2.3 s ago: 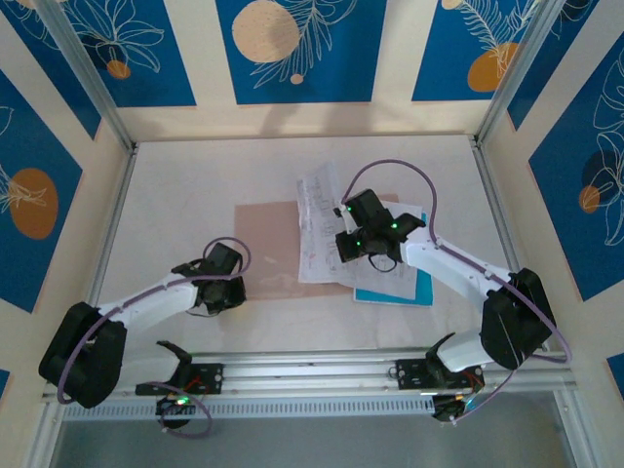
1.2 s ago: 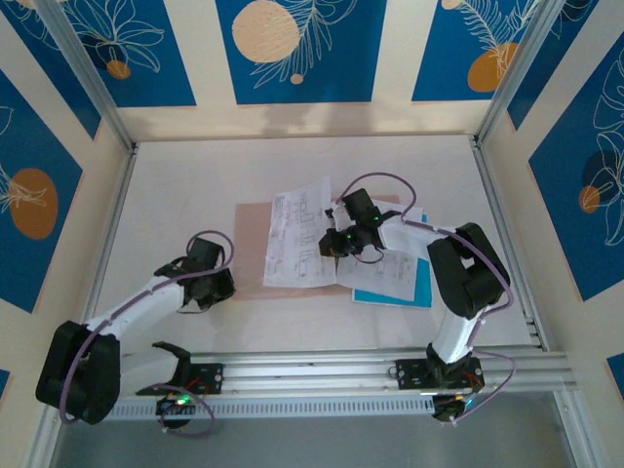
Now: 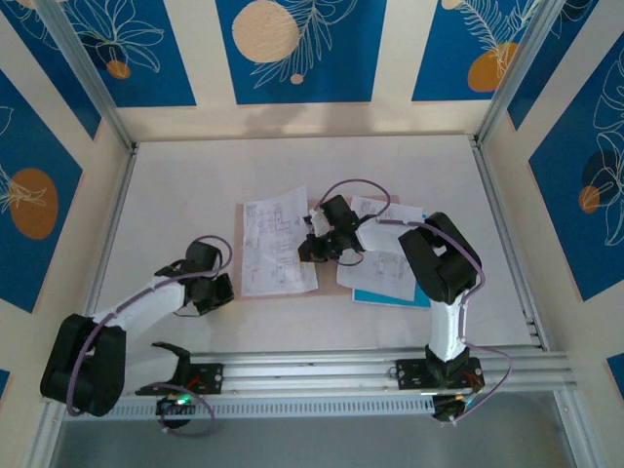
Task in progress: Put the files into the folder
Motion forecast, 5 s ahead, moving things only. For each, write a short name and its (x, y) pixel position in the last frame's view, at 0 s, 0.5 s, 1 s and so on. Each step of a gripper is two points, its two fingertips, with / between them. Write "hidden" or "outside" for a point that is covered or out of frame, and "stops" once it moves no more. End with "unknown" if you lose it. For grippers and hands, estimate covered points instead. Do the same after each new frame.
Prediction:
white printed sheet: (278, 245) (275, 245) (272, 246) (270, 249) (268, 252) (268, 254) (270, 256) (273, 258) stops
robot's left gripper: (229, 299)/(229, 299) (229, 299)/(229, 299) (230, 299)/(230, 299) (230, 299)/(230, 299) (230, 299)/(230, 299) (229, 298)/(229, 298) (229, 298)/(229, 298) (231, 285)/(231, 285) (268, 292)/(268, 292) stops
robot's right gripper: (298, 259)/(299, 259) (295, 258)/(296, 258) (292, 260)/(293, 260) (292, 263)/(292, 263) (290, 268)/(290, 268) (286, 272)/(287, 272) (284, 273)/(294, 274) (300, 266)/(317, 269) (332, 268)/(333, 268) stops

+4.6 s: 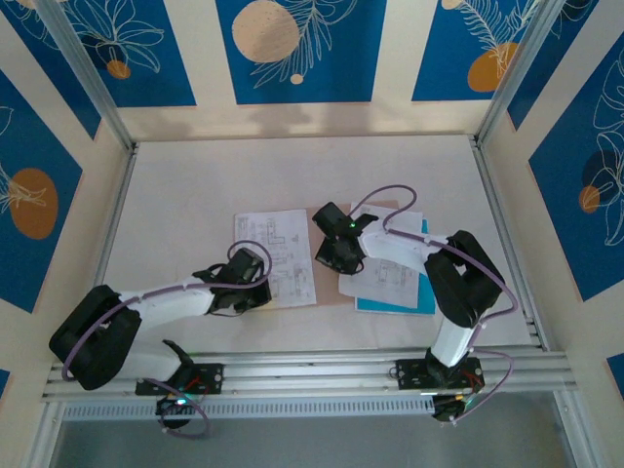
robot's right gripper: (331, 264)/(332, 264) (333, 265)/(333, 266) (334, 265)/(334, 266) (336, 265)/(336, 266) (344, 259)/(345, 259) (329, 249)/(330, 250) (328, 263)/(329, 263) (329, 264)/(330, 264) (330, 265)/(331, 265) (331, 265)/(331, 266) (329, 256)/(330, 256)

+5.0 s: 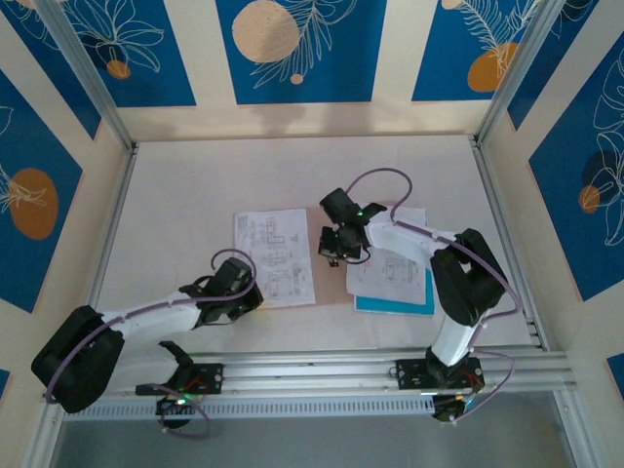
pinkish-brown folder with metal clip: (318, 255) (317, 256) (317, 256) (316, 257) (311, 259) (304, 262) stops
white printed sheet: (273, 258) (273, 258) (272, 258) (271, 258) (264, 259) (254, 259) stops
white printed sheet with red mark: (388, 252) (388, 253) (387, 254) (387, 255) (381, 261) (372, 269) stops
blue notebook: (393, 265) (392, 267) (392, 268) (391, 269) (384, 275) (375, 285) stops
robot's left gripper: (258, 298)/(258, 298) (257, 298)/(257, 298) (256, 298)/(256, 298) (255, 298)/(255, 298) (249, 298)/(249, 298) (233, 297)/(242, 293) (303, 306)/(312, 305) (322, 328)/(333, 326) (324, 327)/(330, 325) (331, 321)/(338, 318) (335, 317)/(335, 317)
robot's right gripper: (329, 253)/(330, 253) (325, 252)/(344, 260) (310, 246)/(325, 260) (309, 216)/(320, 231) (314, 205)/(325, 219) (353, 258)/(365, 268) (368, 285)/(380, 295) (375, 290)/(386, 299) stops

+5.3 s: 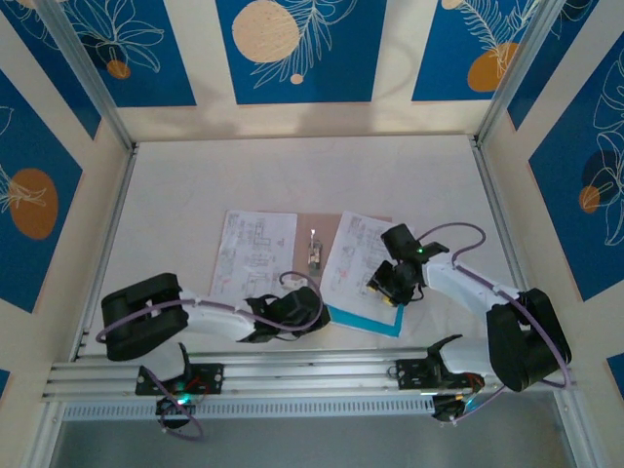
white printed sheet with red mark: (368, 267) (369, 265) (369, 262) (362, 258) (356, 256) (355, 256) (354, 258) (354, 259) (353, 262) stops
blue notebook: (370, 282) (372, 280) (371, 277) (365, 272) (359, 270) (357, 269) stops
robot's left gripper: (328, 315)/(328, 315) (325, 310)/(325, 310) (334, 314)/(334, 314) (326, 310)/(326, 310) (322, 311)/(322, 311) (321, 307)/(321, 307) (319, 309)/(325, 303) (319, 309)/(327, 301) (319, 309)/(327, 301) (319, 309)/(325, 303) (320, 307)/(320, 307)
robot's right gripper: (374, 289)/(385, 297) (368, 281)/(379, 289) (352, 279)/(364, 285) (353, 279)/(364, 285) (353, 279)/(365, 285) (349, 277)/(360, 284) (342, 278)/(352, 284) (345, 284)/(355, 290) (345, 290)/(356, 296) stops

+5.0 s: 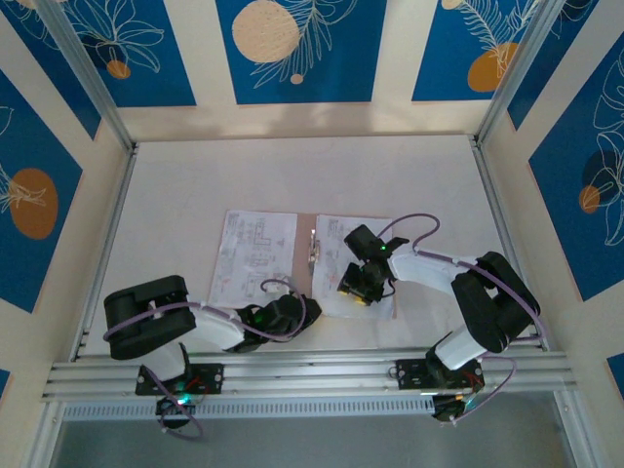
robot's left gripper: (320, 307)/(320, 307) (321, 307)/(321, 307) (321, 305)/(321, 305) (320, 309)/(323, 305) (316, 314)/(326, 303) (303, 318)/(317, 306) (245, 289)/(251, 284) (249, 300)/(251, 299) stops
robot's right gripper: (344, 292)/(356, 298) (355, 274)/(372, 284) (366, 274)/(383, 285) (369, 271)/(386, 283) (373, 268)/(391, 280) (382, 262)/(398, 276) (363, 249)/(367, 251) (319, 217)/(320, 217) (314, 224)/(315, 224) (315, 228)/(315, 228) (311, 239)/(312, 239)

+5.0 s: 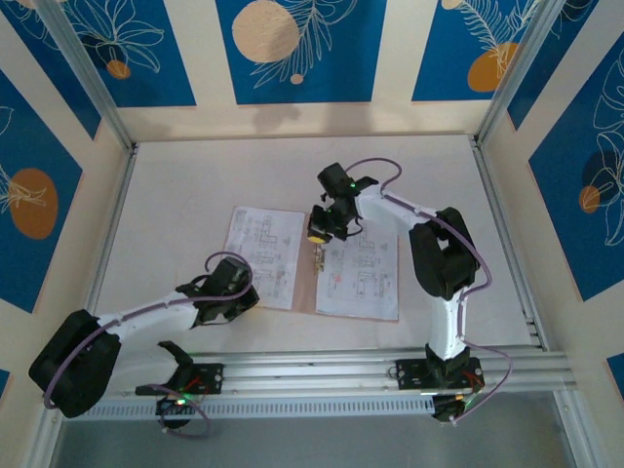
pinkish-brown folder with metal clip: (310, 260) (312, 260) (327, 255) (336, 252) stops
white printed sheet: (261, 255) (262, 256) (282, 267) (300, 273) (307, 275) stops
white printed sheet with red mark: (358, 265) (360, 264) (371, 242) (378, 228) (381, 222) stops
robot's left gripper: (253, 298)/(255, 298) (256, 299)/(257, 298) (292, 307)/(294, 306) (335, 308)/(339, 306) (336, 311)/(345, 308) (313, 309)/(317, 308) stops
robot's right gripper: (311, 238)/(312, 239) (326, 244)/(327, 245) (373, 255)/(377, 258) (367, 249)/(374, 257) (358, 232)/(364, 241) (355, 233)/(358, 239) (355, 234)/(358, 239) (353, 234)/(356, 239) (353, 236)/(354, 238) (355, 239)/(355, 239) (359, 247)/(359, 247)

